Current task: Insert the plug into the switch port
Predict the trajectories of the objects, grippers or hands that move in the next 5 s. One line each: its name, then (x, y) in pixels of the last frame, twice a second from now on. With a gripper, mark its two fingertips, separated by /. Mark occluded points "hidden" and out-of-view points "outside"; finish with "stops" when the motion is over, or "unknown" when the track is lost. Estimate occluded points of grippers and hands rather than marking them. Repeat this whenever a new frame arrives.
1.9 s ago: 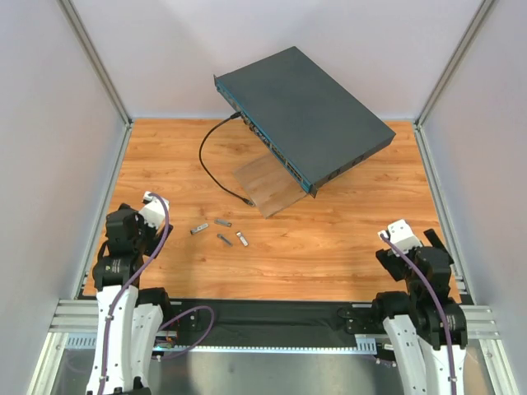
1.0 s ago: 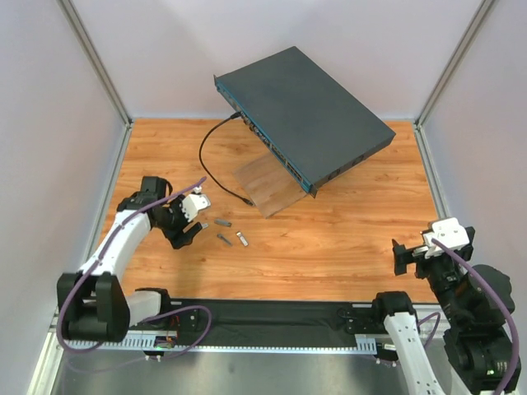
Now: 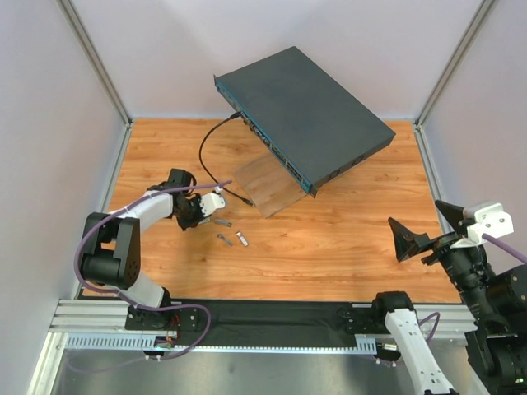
small silver transceiver plug: (202, 222) (203, 214) (214, 208) (217, 224) (219, 235) (220, 238) (224, 226) (219, 236) (216, 235) (214, 226) (213, 220)
robot's left gripper: (194, 224)/(195, 226) (193, 226)/(193, 226) (210, 215)/(210, 215) (211, 234)/(211, 234) (213, 244)/(213, 244) (214, 244)/(214, 244) (189, 210)/(203, 235) (190, 220)/(197, 243) (199, 218)/(202, 236) (207, 216)/(208, 229) (211, 218)/(212, 222)
robot's right gripper: (390, 215)/(434, 198) (374, 191)/(412, 163) (324, 156)/(344, 115) (259, 219)/(252, 186) (235, 246)/(222, 225) (224, 234)/(223, 233) (231, 223)/(231, 222) (230, 238)/(230, 237) (223, 227)/(223, 227) (218, 226)/(219, 225) (219, 224)/(220, 224)

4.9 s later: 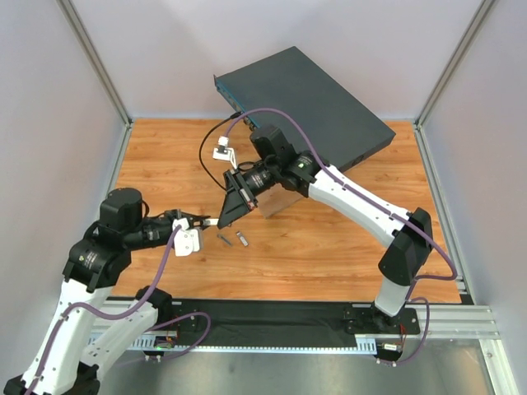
small silver transceiver plug: (212, 222) (220, 205) (227, 168) (234, 150) (239, 150) (243, 146) (247, 143) (248, 140) stops
robot's left gripper: (211, 218)/(211, 222) (213, 213)/(215, 216) (225, 169)/(227, 172) (229, 158)/(232, 160) (234, 156)/(236, 158) (239, 151)/(241, 153) (244, 150)/(246, 152) (245, 147)/(247, 149) (245, 145)/(247, 147) (245, 142)/(247, 144) (245, 146)/(247, 148)
robot's right gripper: (219, 225)/(219, 225) (238, 183)/(248, 176) (347, 155)/(365, 156) (363, 160)/(369, 177) (358, 155)/(362, 171) (350, 156)/(353, 170) (350, 154)/(352, 165) stops

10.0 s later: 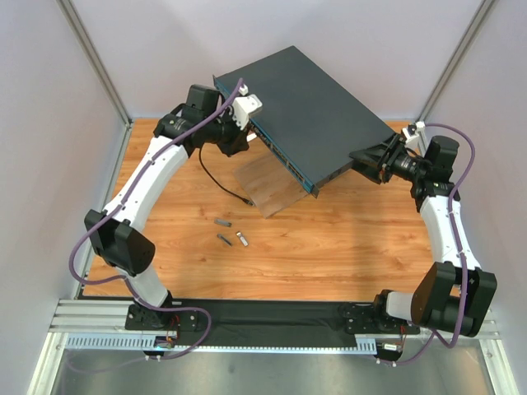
robot's left gripper: (247, 145)/(249, 147) (252, 142)/(253, 144) (254, 142)/(256, 144) (240, 139)/(250, 151) (240, 148)/(240, 148) (247, 135)/(247, 135) (250, 134)/(250, 134) (240, 137)/(240, 137) (244, 142)/(244, 142) stops

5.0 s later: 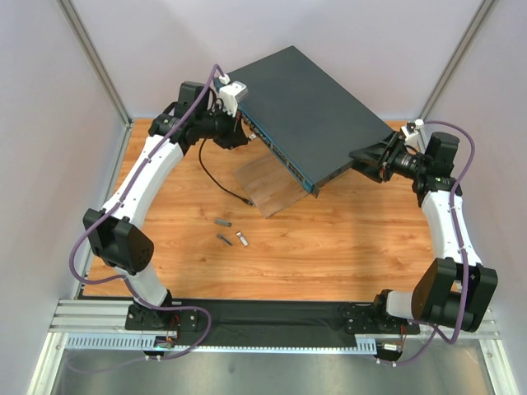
robot's left gripper: (248, 141)/(248, 141) (255, 138)/(255, 138) (255, 141)/(255, 141) (257, 136)/(257, 136) (257, 136)/(257, 136) (259, 135)/(259, 135) (258, 137)/(259, 138) (222, 163)/(229, 173) (220, 204)/(222, 215) (221, 209)/(220, 219) (221, 211)/(219, 221)
robot's right gripper: (350, 154)/(352, 164) (350, 154)/(352, 164) (350, 154)/(352, 164) (350, 154)/(352, 164) (350, 154)/(352, 164) (351, 154)/(352, 164) (350, 154)/(352, 164) (351, 154)/(353, 165) (353, 153)/(366, 167) (358, 170)/(378, 178) (360, 176)/(383, 177)

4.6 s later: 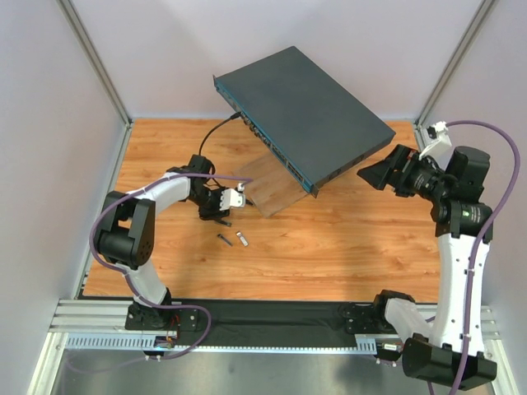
small grey transceiver plug: (222, 222) (222, 223) (222, 224) (221, 224) (221, 219) (217, 203) (209, 192) (203, 189) (204, 190) (214, 181) (209, 186)
robot's left gripper: (221, 210)/(220, 221) (220, 213)/(218, 223) (219, 211)/(216, 225) (216, 218)/(214, 229) (216, 224)/(216, 224) (212, 211)/(212, 211) (202, 198)/(202, 198) (200, 196)/(200, 196) (201, 197)/(201, 197) (191, 193)/(204, 210) (200, 183)/(209, 194)
robot's right gripper: (360, 171)/(381, 176) (360, 177)/(383, 177) (359, 179)/(382, 177) (360, 177)/(383, 175) (362, 169)/(385, 166) (344, 155)/(364, 147) (245, 180)/(257, 165) (206, 188)/(220, 179) (205, 187)/(205, 186) (219, 174)/(219, 174) (214, 178)/(214, 179)

